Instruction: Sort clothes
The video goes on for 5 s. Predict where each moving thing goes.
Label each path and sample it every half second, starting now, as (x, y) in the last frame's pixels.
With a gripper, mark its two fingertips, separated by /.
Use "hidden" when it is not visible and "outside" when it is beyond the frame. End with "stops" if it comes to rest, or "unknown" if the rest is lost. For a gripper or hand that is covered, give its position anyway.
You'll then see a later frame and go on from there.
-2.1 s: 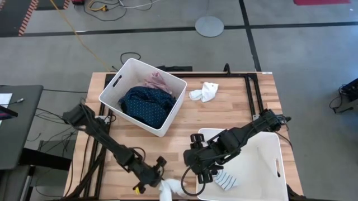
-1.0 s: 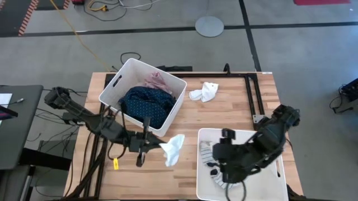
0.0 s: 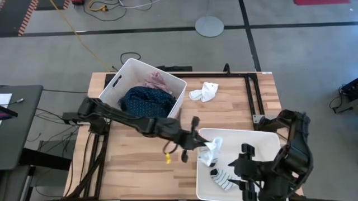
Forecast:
white sock: (211, 151) (211, 159) stops
robot's left gripper: (209, 145)/(209, 145) (209, 146)/(206, 153) (184, 137)/(179, 148) (148, 120)/(145, 132) (137, 121)/(135, 133) (131, 120)/(129, 130) (128, 121)/(126, 131) stops
robot's right gripper: (229, 180)/(229, 165) (229, 180)/(229, 165) (223, 173)/(224, 158) (214, 160)/(216, 146) (203, 136)/(207, 123) (197, 104)/(202, 92) (201, 96)/(204, 85) (199, 104)/(202, 96) (205, 102)/(210, 95) (207, 99)/(214, 93) (206, 97)/(212, 93)

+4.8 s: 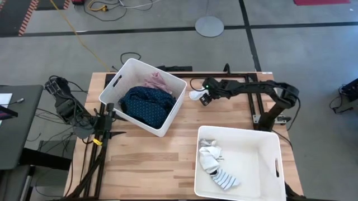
white sock: (204, 92) (202, 92) (199, 96) (193, 95) (188, 100) (186, 109) (187, 112) (189, 117) (193, 126) (199, 136) (203, 145)
robot's left gripper: (128, 121)/(126, 132) (128, 122)/(126, 132) (129, 123)/(127, 133) (132, 126)/(130, 137) (150, 121)/(150, 133) (174, 109)/(175, 123) (186, 104)/(188, 120) (189, 115)/(189, 116) (190, 121)/(190, 122) (191, 129)/(191, 130) (209, 139)/(209, 139)
robot's right gripper: (205, 96)/(211, 91) (207, 98)/(212, 94) (209, 99)/(209, 99) (202, 95)/(202, 95) (197, 95)/(197, 95) (194, 106)/(194, 106) (193, 115)/(193, 115) (195, 121)/(195, 121) (202, 129)/(202, 120) (214, 124)/(216, 113) (215, 124)/(217, 113)

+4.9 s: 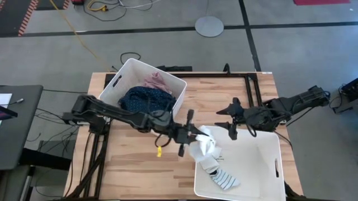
white sock: (203, 143) (205, 150) (206, 156) (208, 157) (209, 158) stops
robot's left gripper: (207, 138)/(206, 139) (214, 146)/(214, 146) (212, 146)/(209, 151) (209, 142)/(203, 154) (178, 126)/(174, 139) (142, 109)/(142, 124) (129, 115)/(130, 128) (123, 118)/(124, 131) (116, 131)/(115, 144) (118, 136)/(118, 149) (122, 133)/(122, 146)
robot's right gripper: (214, 125)/(216, 114) (217, 121)/(220, 111) (217, 121)/(220, 111) (217, 121)/(220, 111) (217, 125)/(219, 114) (214, 127)/(214, 115) (233, 124)/(231, 111) (239, 122)/(237, 109) (244, 126)/(242, 113) (244, 125)/(244, 113) (243, 112)/(245, 102)

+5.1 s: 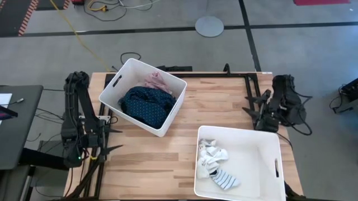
robot's left gripper: (122, 133)/(122, 146) (123, 131)/(124, 144) (123, 131)/(124, 143) (123, 131)/(123, 144) (120, 136)/(119, 149) (122, 137)/(121, 149) (123, 131)/(122, 143) (121, 131)/(121, 144) (125, 164)/(118, 178) (142, 157)/(135, 168) (143, 149)/(138, 157)
robot's right gripper: (242, 110)/(245, 99) (242, 90)/(252, 84) (238, 85)/(249, 81) (213, 101)/(215, 90) (216, 116)/(214, 105) (216, 114)/(214, 104) (216, 111)/(215, 102) stops

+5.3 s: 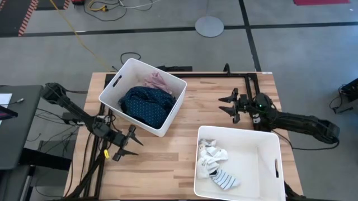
robot's left gripper: (143, 146)/(139, 155) (138, 137)/(135, 146) (136, 137)/(132, 146) stops

